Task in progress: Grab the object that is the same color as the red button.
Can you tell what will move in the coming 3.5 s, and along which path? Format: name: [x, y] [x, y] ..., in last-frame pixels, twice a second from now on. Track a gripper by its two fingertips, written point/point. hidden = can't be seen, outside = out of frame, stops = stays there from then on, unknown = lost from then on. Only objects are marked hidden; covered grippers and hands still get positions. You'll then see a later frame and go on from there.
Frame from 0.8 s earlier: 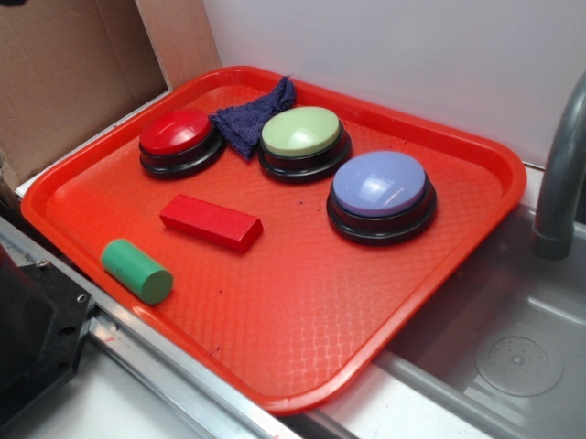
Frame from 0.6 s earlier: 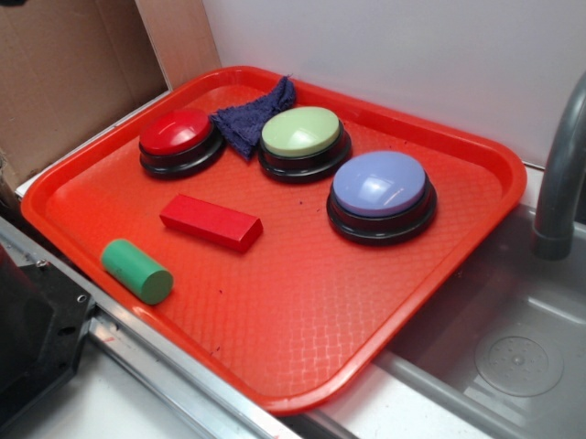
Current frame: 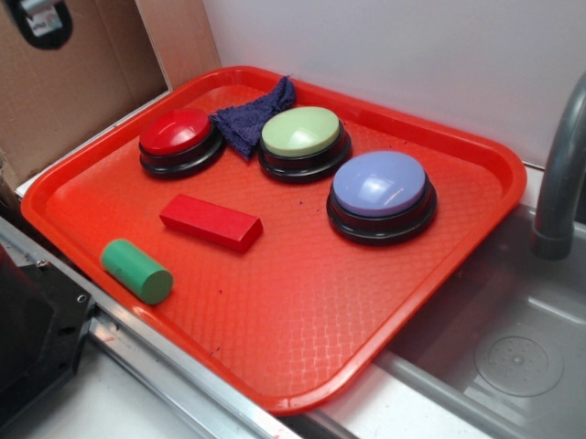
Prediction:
red rectangular block: [211, 222] [211, 222] [211, 222] [211, 222] [212, 223] [209, 212] [186, 155] [164, 98]
robot's right gripper: [33, 10]/[60, 35] [111, 40]/[108, 79] [181, 94]/[157, 142] [229, 159]/[196, 206] [240, 205]/[201, 249] [246, 216]/[217, 252] [227, 201]/[208, 233] [179, 107]/[188, 131]

